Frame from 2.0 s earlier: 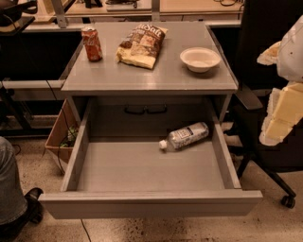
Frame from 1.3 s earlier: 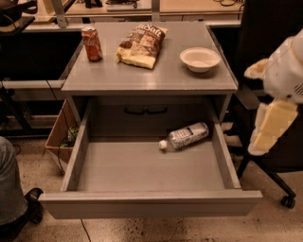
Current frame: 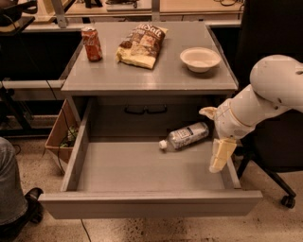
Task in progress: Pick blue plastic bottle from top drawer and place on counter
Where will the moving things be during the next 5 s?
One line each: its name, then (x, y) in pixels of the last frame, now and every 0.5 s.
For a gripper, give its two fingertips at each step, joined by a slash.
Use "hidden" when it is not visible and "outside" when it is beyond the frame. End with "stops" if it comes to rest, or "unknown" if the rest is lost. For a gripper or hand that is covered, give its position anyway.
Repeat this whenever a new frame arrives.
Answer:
clear plastic bottle: (185, 137) (185, 137) (185, 137) (185, 137) (185, 137) (185, 137) (182, 138) (174, 142) (167, 143) (165, 133) (166, 118)
robot gripper with yellow fingers: (200, 112)/(214, 170) (192, 112)/(202, 167) (188, 114)/(196, 166) (189, 116)/(193, 163) (190, 115)/(191, 159) (187, 118)/(185, 155) (184, 123)/(180, 148) (177, 129)/(174, 149) (170, 130)/(170, 151) (167, 119)/(169, 141) (168, 103)/(171, 127)

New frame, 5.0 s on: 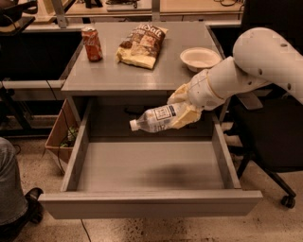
clear plastic bottle: (166, 118) (161, 111) (157, 104) (144, 77) (136, 57) (137, 57) (137, 61) (138, 65) (137, 63) (140, 70) (141, 71)
robot gripper with yellow fingers: (168, 103)/(171, 127) (164, 94)/(167, 120) (160, 86)/(164, 113) (146, 58)/(152, 85) (136, 38)/(143, 65) (140, 40)/(142, 66) (142, 45)/(143, 69) (142, 50)/(143, 73) (141, 49)/(141, 72) (143, 36)/(146, 82) (150, 27)/(151, 85)

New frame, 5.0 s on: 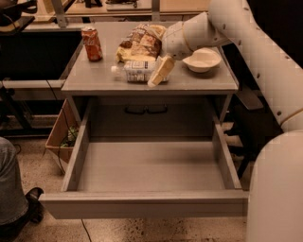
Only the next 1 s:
robot gripper with yellow fingers: (150, 27)/(151, 85) (176, 15)/(176, 78) (219, 0)/(211, 69)

